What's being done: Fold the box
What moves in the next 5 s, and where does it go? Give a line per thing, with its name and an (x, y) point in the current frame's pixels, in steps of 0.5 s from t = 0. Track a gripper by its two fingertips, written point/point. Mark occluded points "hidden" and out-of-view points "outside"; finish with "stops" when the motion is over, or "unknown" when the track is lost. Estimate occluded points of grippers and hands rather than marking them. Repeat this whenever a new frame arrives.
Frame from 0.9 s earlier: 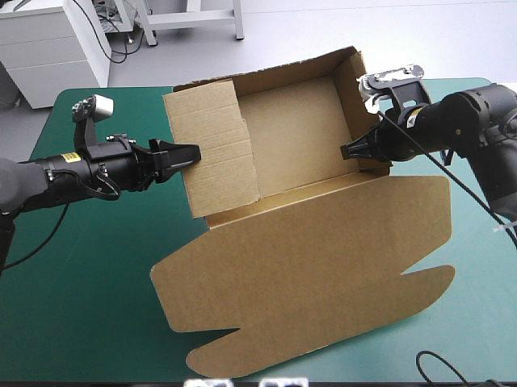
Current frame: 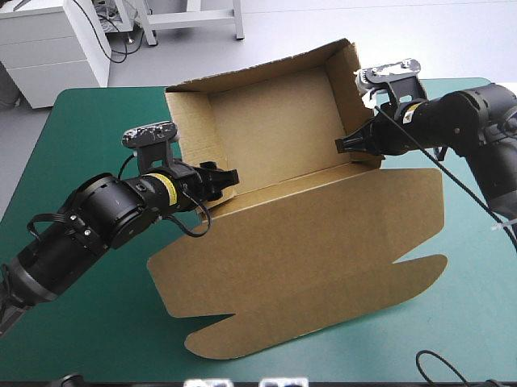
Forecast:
brown cardboard box: (291, 206) (282, 202) (276, 199) (278, 231) (280, 255) (282, 270) (282, 273) (273, 274) (264, 277) stops
left gripper: (224, 192)/(220, 187) (208, 185)/(204, 180) (193, 178)/(189, 174) (200, 181)/(195, 178) (207, 189)/(202, 188) (214, 206)/(209, 205) (215, 209)/(209, 208) (211, 213)/(201, 211) (211, 213)/(186, 208) (218, 176)/(192, 165) (191, 140)/(189, 111)
right gripper: (355, 143)/(359, 139) (351, 143)/(355, 139) (347, 142)/(351, 138) (342, 159)/(347, 156) (339, 178)/(345, 176) (340, 200)/(346, 199) (339, 205)/(345, 204) (333, 210)/(345, 207) (322, 213)/(357, 209) (314, 191)/(347, 185) (318, 153)/(333, 132)

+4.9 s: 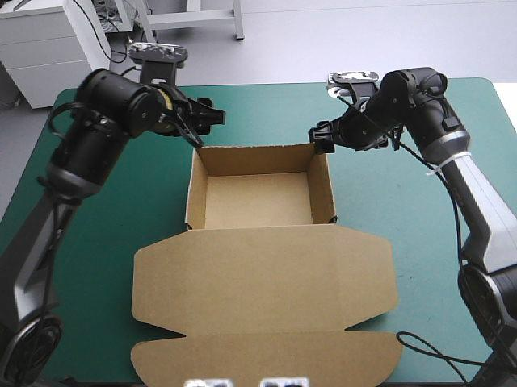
brown cardboard box: (264, 277) (264, 277) (264, 277) (264, 277) (259, 279) (330, 240) (404, 201) (435, 189) (433, 199) stops
left gripper: (206, 131)/(206, 102) (131, 174)/(120, 144) (92, 332)/(86, 273) (105, 368)/(99, 305) (111, 367)/(105, 306) stops
right gripper: (318, 153)/(333, 132) (315, 153)/(331, 132) (317, 191)/(354, 188) (316, 202)/(346, 202) (317, 212)/(324, 209) (396, 180)/(402, 178) (477, 147)/(482, 146) (505, 138)/(515, 138) (492, 148)/(515, 149) (470, 115)/(498, 110) (373, 192)/(372, 157)

